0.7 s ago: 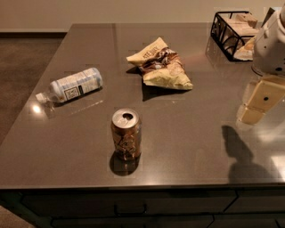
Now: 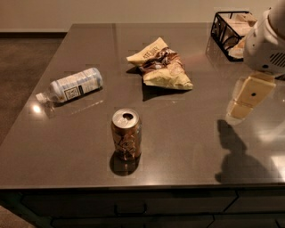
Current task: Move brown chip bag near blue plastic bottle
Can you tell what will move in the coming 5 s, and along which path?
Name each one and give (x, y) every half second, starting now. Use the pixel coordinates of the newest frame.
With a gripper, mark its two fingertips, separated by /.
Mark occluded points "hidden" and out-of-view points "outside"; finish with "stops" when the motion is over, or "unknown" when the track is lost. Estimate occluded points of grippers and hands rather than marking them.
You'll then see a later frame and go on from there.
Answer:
brown chip bag: (161, 66) (161, 66) (161, 66) (161, 66) (161, 66) (162, 66) (161, 67) (150, 70) (126, 71) (119, 73) (117, 74)
robot gripper: (232, 121)/(230, 53) (210, 109)/(214, 53) (189, 101)/(196, 54) (172, 94)/(179, 56) (162, 87)/(167, 56) (159, 84)/(163, 63) (151, 75)/(154, 66) (138, 67)/(140, 62) (117, 65)/(119, 60) (110, 69)/(111, 63) (108, 75)/(111, 60)

